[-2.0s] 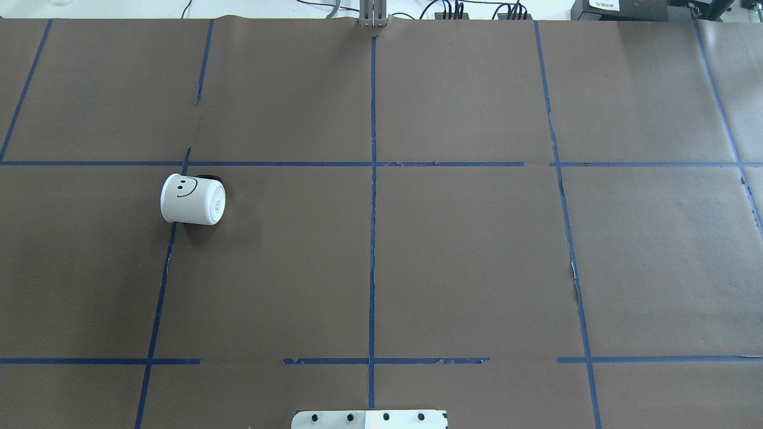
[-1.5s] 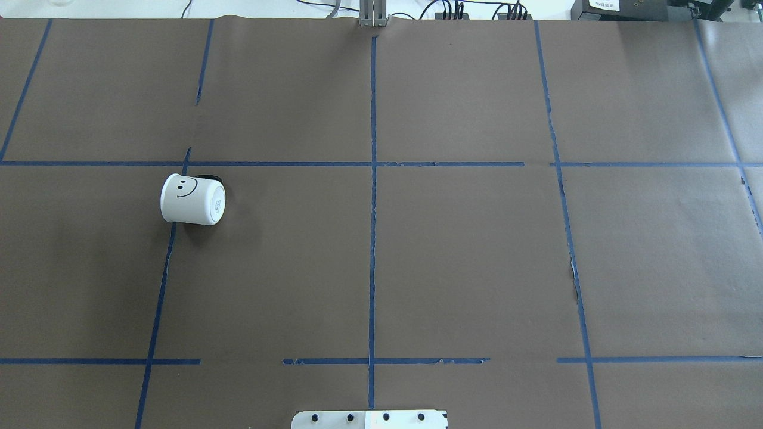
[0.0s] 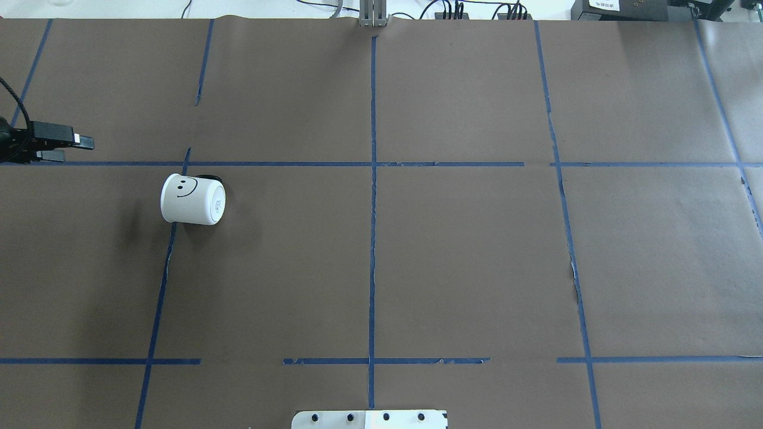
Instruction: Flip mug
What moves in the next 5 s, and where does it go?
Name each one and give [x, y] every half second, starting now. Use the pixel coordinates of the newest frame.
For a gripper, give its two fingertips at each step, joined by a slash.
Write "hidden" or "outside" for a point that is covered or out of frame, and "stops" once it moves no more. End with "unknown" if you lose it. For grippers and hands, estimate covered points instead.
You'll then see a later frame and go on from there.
white smiley mug: [193, 199] [193, 199] [193, 199] [193, 199] [195, 199] [199, 200] [208, 203] [248, 190] [294, 182] [331, 192] [365, 201]
robot's left gripper: [64, 155]/[92, 145] [119, 166]/[142, 145] [159, 176]/[179, 151] [179, 188]/[199, 163] [186, 191]/[204, 169] [202, 183]/[207, 177] [214, 187]/[215, 185] [256, 168]/[258, 166] [311, 149]/[313, 146] [354, 161]/[357, 159] [384, 186]/[387, 185]

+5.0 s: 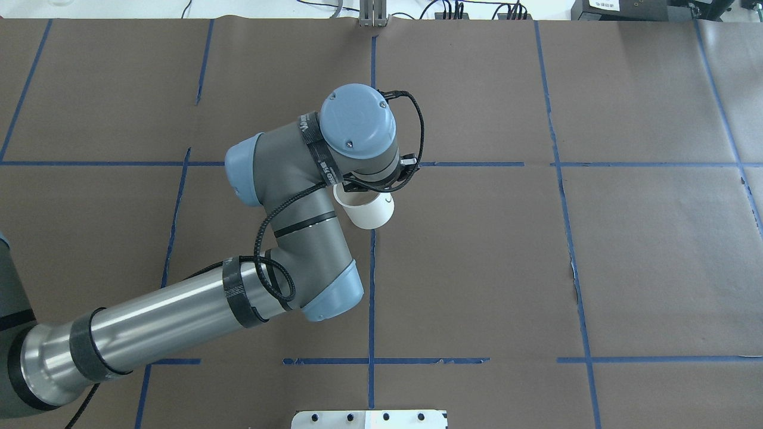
white smiley mug: [365, 200] [367, 205] [369, 212] stops
robot's left gripper: [382, 184]/[386, 183] [387, 194]/[391, 193] [386, 203]/[389, 202] [383, 208]/[398, 206] [375, 206]/[420, 201] [360, 175]/[411, 174] [286, 123]/[339, 132] [205, 78]/[258, 96] [89, 60]/[143, 75] outside/[13, 73] outside

